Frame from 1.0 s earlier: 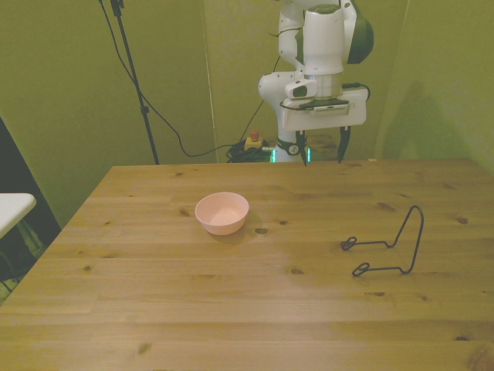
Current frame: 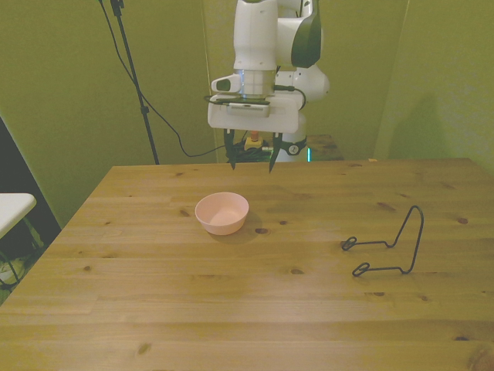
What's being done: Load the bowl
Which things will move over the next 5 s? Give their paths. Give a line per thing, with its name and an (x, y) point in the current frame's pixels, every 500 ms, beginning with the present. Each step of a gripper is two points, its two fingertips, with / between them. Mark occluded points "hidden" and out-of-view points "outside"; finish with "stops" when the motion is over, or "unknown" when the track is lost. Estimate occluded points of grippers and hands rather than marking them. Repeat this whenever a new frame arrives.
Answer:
pink bowl: (222, 213) (222, 213) (222, 213) (222, 213) (222, 213) (222, 216) (273, 197) (331, 189) (366, 197) (375, 212) (383, 222)
robot gripper: (233, 170)/(270, 172) (227, 195)/(264, 199) (222, 220)/(258, 226) (228, 223)/(252, 227) (237, 221)/(247, 228) (240, 215)/(247, 223) (294, 186)/(303, 195) (353, 174)/(362, 179) (387, 180)/(395, 182) (392, 193)/(400, 192) (398, 203)/(407, 203)

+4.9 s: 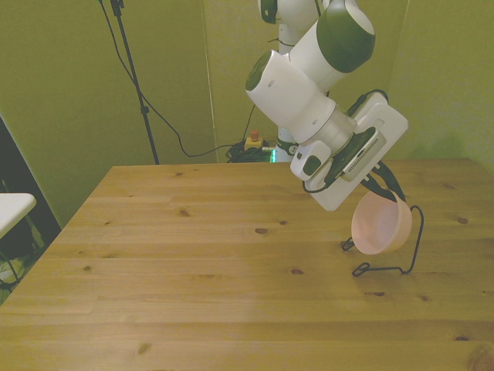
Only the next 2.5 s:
pink bowl: (381, 221) (387, 227) (390, 233) (392, 238) stops
robot gripper: (397, 202)/(406, 202) (401, 206)/(411, 206) (402, 212)/(412, 211) (403, 217)/(413, 216) (404, 220)/(413, 215) (376, 206)/(392, 187)

